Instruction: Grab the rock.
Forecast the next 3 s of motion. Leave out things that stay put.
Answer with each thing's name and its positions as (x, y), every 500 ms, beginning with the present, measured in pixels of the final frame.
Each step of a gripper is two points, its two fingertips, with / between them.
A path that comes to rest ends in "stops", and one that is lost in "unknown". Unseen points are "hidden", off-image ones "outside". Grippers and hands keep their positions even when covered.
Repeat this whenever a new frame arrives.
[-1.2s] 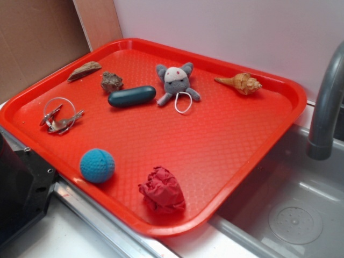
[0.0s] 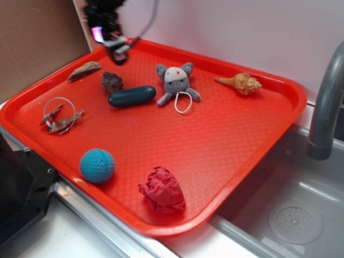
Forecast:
dark green capsule: (132, 96) (132, 96) (131, 97) (130, 97) (135, 99) (141, 103) (145, 105)
robot's right gripper: (108, 45)/(123, 62) (133, 68)/(142, 84) (105, 50)/(114, 67) (106, 68)/(116, 84) (110, 85)/(118, 101) (116, 86)/(125, 99) (111, 37)/(133, 43)

